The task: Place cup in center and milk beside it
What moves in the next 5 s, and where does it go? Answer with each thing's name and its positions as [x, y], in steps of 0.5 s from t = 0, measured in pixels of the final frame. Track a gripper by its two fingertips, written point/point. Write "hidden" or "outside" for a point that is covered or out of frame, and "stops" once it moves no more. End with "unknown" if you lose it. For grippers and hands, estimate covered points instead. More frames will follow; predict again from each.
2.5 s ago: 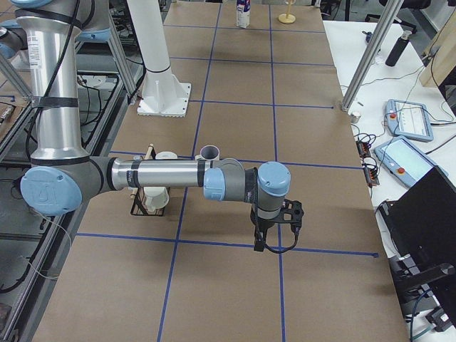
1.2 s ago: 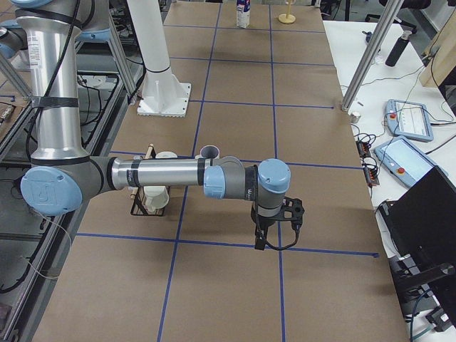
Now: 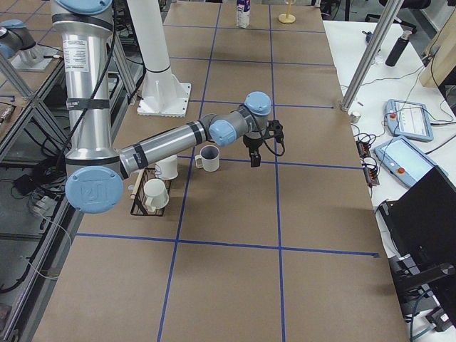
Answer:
white mug with dark interior: [209, 158] [209, 158] [209, 158] [212, 155] [219, 150] [226, 144] [254, 124] [280, 106] [274, 99] stops
left gripper: [255, 167]/[256, 162] [239, 165]/[240, 160] [226, 165]/[227, 160] [223, 163]/[224, 159] [228, 158]/[229, 154] [233, 153]/[234, 149] [259, 130]/[261, 126] [284, 109]/[285, 105] [279, 101]/[279, 98] [284, 99]/[285, 95] [289, 97]/[291, 93]

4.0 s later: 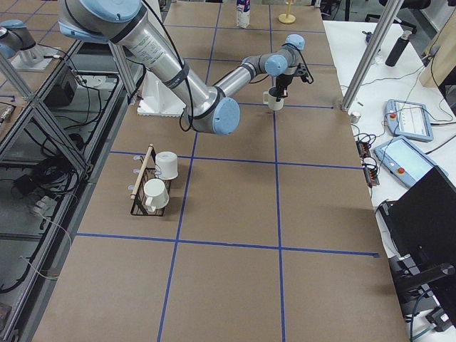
left gripper: [279, 101]/[279, 98] [284, 99]/[285, 95] [290, 97]/[292, 93] [294, 110]/[297, 106] [299, 127]/[303, 123] [296, 141]/[299, 137] [287, 152]/[291, 148] [282, 162]/[285, 157] [276, 171]/[279, 167] stops

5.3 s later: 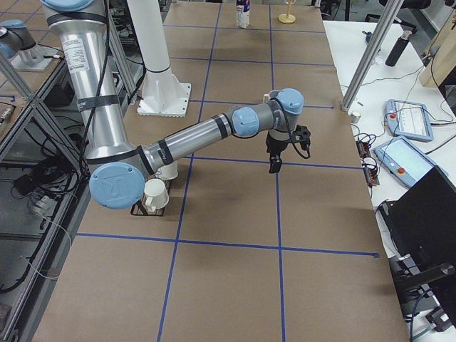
blue and white milk carton: [243, 12] [248, 9] [253, 6] [265, 6] [276, 17] [275, 40] [274, 62] [273, 79] [273, 83] stops
left gripper: [273, 173]/[276, 169] [272, 173]/[276, 169] [272, 174]/[275, 169] [271, 174]/[274, 169] [270, 174]/[274, 169] [271, 174]/[275, 169] [272, 173]/[275, 169] [273, 173]/[276, 169] [273, 173]/[276, 169] [273, 178]/[275, 173] [272, 190]/[274, 185]
right gripper: outside outside outside outside outside outside outside [276, 66]/[276, 61] [276, 69]/[276, 64] [275, 64]/[275, 59] [272, 48]/[272, 44]

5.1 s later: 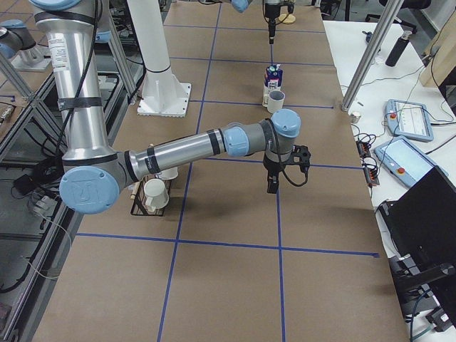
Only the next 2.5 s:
left gripper: [271, 193]/[274, 187] [267, 207]/[270, 200] [263, 220]/[266, 214] [260, 234]/[262, 227] stops

